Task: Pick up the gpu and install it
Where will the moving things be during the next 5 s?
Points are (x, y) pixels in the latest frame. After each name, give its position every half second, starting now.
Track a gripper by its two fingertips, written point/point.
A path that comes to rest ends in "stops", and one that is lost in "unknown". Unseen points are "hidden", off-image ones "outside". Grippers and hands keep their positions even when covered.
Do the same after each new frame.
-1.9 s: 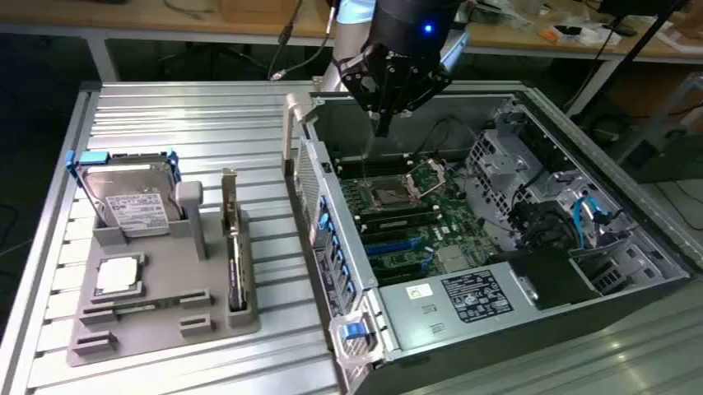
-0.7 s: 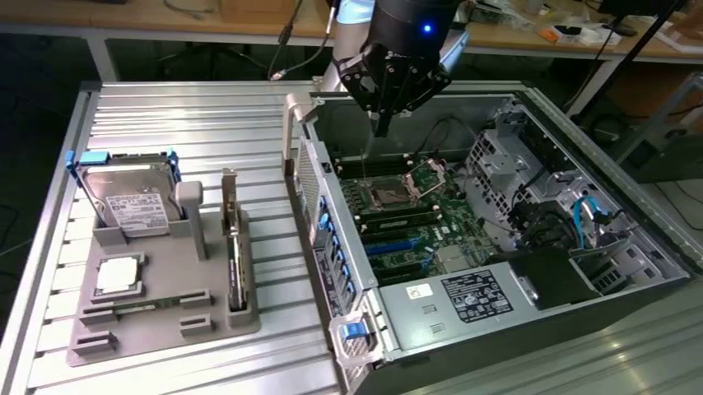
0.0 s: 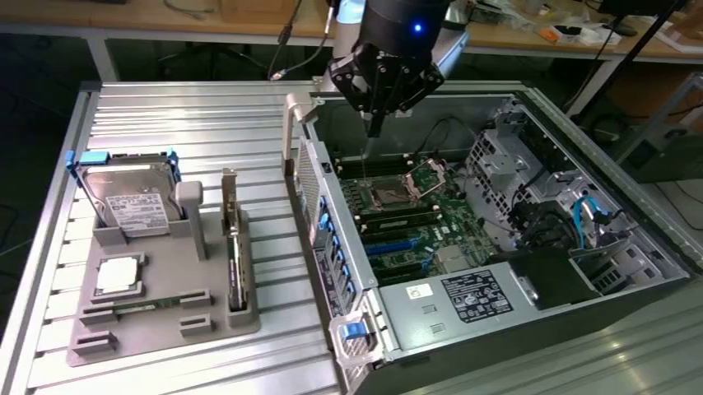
gripper: (371, 132)/(370, 132) (366, 133)/(365, 133) (360, 133)/(360, 133) (356, 133)/(355, 133) (355, 133)/(354, 133) (354, 133)/(354, 133) (354, 133)/(353, 133) (343, 134)/(343, 134) (329, 135)/(328, 135) (314, 136)/(314, 136) (301, 136)/(300, 136)

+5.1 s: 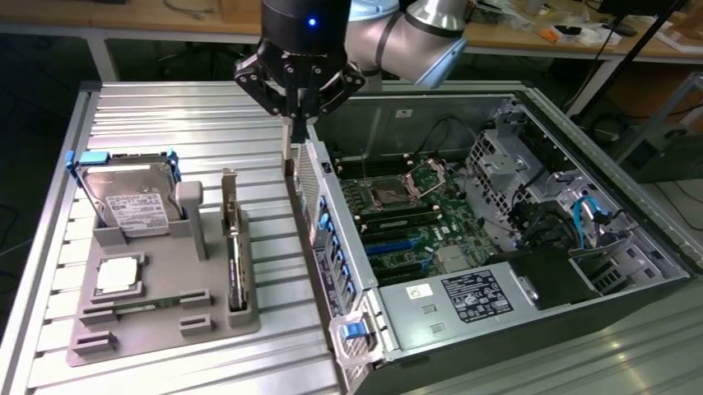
gripper: (299, 136)/(298, 136) (286, 137)/(285, 137) (275, 138)/(274, 138) (267, 138)/(266, 138) (258, 139)/(257, 139) (250, 139)/(250, 139) (243, 139)/(242, 139) (234, 140)/(234, 140) (233, 140)/(232, 140) (237, 140)/(227, 140) (249, 139)/(215, 140)

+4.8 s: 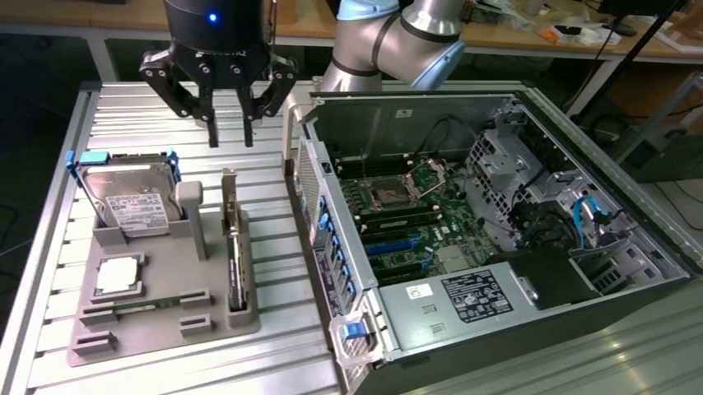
gripper: (244, 140)/(220, 140) (253, 138)/(211, 139) (253, 138)/(211, 139) (253, 138)/(211, 139) (253, 141)/(211, 142) (253, 144)/(211, 145) (253, 146)/(211, 147) (253, 148)/(212, 149) stops

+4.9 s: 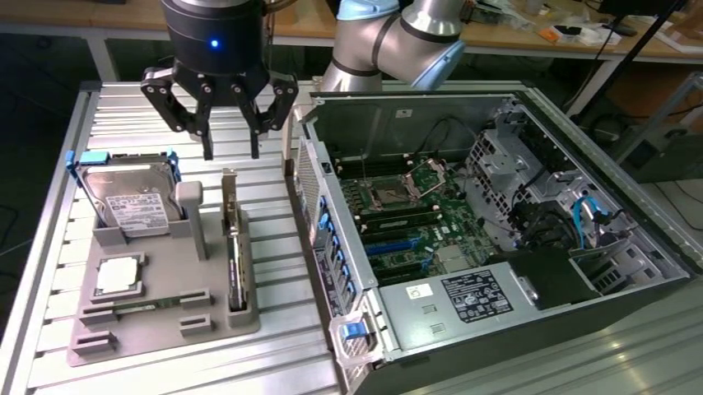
gripper: (253, 151)/(212, 152) (253, 153)/(212, 154) (253, 154)/(212, 155) (253, 154)/(212, 155) (253, 154)/(212, 155) (253, 155)/(213, 156) (255, 168)/(214, 169) (258, 188)/(216, 190) (260, 208)/(218, 211) (261, 217)/(219, 220) (261, 218)/(219, 221)

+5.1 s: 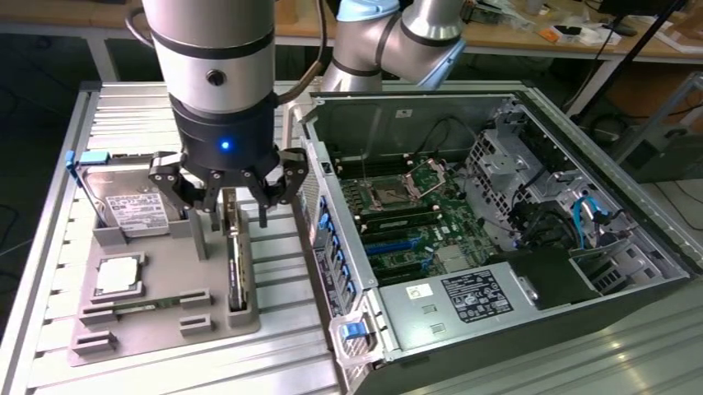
gripper: (261, 219)/(219, 222) (261, 225)/(220, 228) (259, 222)/(220, 225) (251, 226)/(212, 229) (251, 231)/(213, 233) (251, 235)/(214, 238) (252, 241)/(215, 244) (252, 247)/(216, 250) stops

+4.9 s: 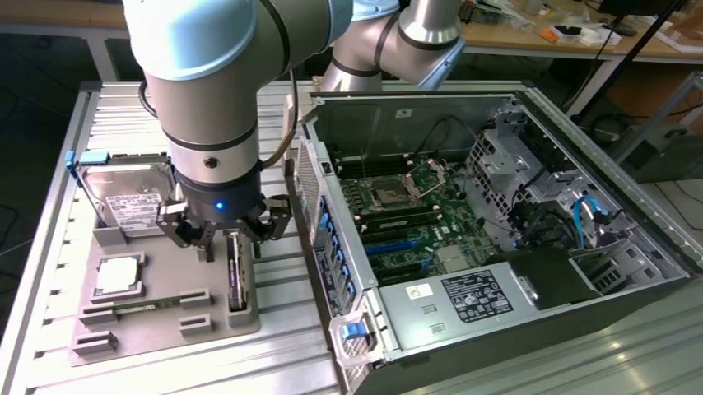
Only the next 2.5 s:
gripper: (255, 251)/(214, 254) (251, 252)/(219, 255) (243, 255)/(228, 256) (242, 255)/(228, 257) (242, 255)/(228, 257) (242, 250)/(227, 251)

